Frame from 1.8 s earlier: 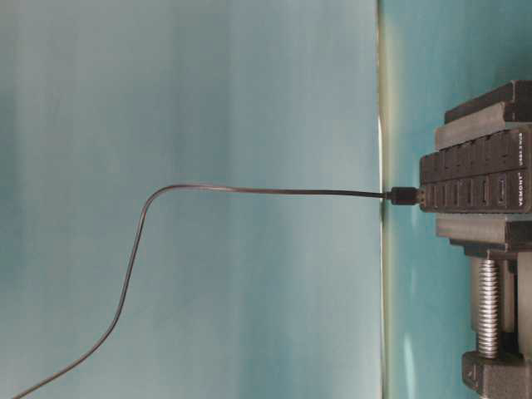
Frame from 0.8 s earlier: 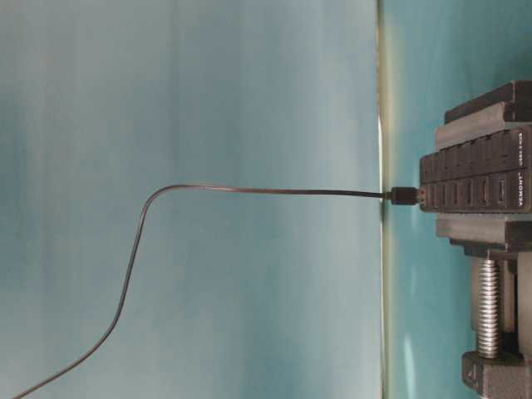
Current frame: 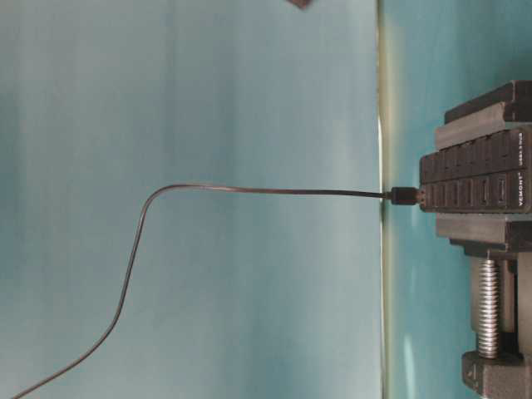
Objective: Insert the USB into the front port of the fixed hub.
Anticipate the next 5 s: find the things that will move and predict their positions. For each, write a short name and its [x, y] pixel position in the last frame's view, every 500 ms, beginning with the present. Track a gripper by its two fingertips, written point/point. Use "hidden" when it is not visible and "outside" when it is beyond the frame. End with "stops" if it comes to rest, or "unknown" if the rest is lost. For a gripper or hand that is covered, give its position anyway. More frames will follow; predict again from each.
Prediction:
black robot gripper: [304, 6]/[307, 3] [342, 59]/[346, 55] [381, 110]/[384, 106] [388, 155]/[392, 151] [385, 161]/[389, 156] [382, 166]/[386, 161] [381, 171]/[384, 167] [392, 180]/[386, 177] [394, 189]/[388, 184] [393, 198]/[389, 191] [393, 207]/[390, 197]

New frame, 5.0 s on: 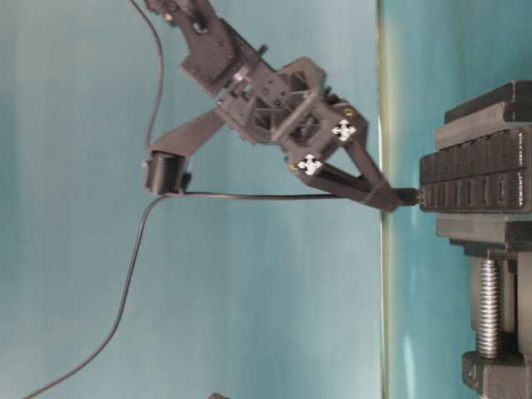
black USB plug: [409, 196] [399, 195] [380, 193] [331, 186] [344, 190] [382, 190] [422, 190] [456, 191] [472, 189] stops
black robot gripper: [393, 207]/[391, 197] [379, 206]/[380, 197] [356, 203]/[358, 196] [303, 196]/[306, 190] [310, 201]/[316, 194] [346, 201]/[351, 194] [384, 202]/[390, 194] [420, 204]/[426, 195] [436, 203]/[442, 194] [439, 204]/[444, 195] [439, 207]/[444, 197]

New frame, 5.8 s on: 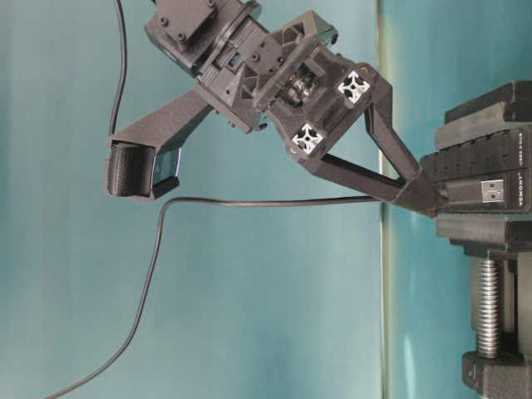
black USB plug: [472, 192] [477, 193] [483, 192] [490, 190] stops
black robot gripper: [438, 213]/[443, 202] [444, 214]/[449, 203] [452, 214]/[457, 203] [462, 210]/[467, 200] [463, 211]/[468, 201] [464, 212]/[468, 202] [456, 209]/[461, 200] [438, 203]/[443, 195] [420, 197]/[425, 190] [399, 177]/[406, 170] [376, 137]/[384, 129]

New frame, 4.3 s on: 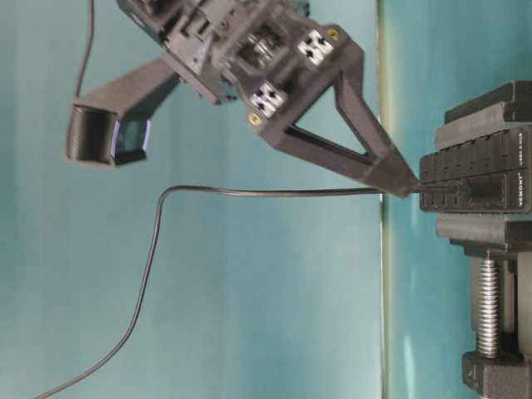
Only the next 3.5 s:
black robot gripper: [409, 194]/[415, 187] [386, 154]/[394, 146] [367, 114]/[378, 104] [353, 98]/[359, 92] [375, 82]/[371, 88] [397, 66]/[384, 85] [413, 55]/[395, 78] [421, 47]/[402, 72]

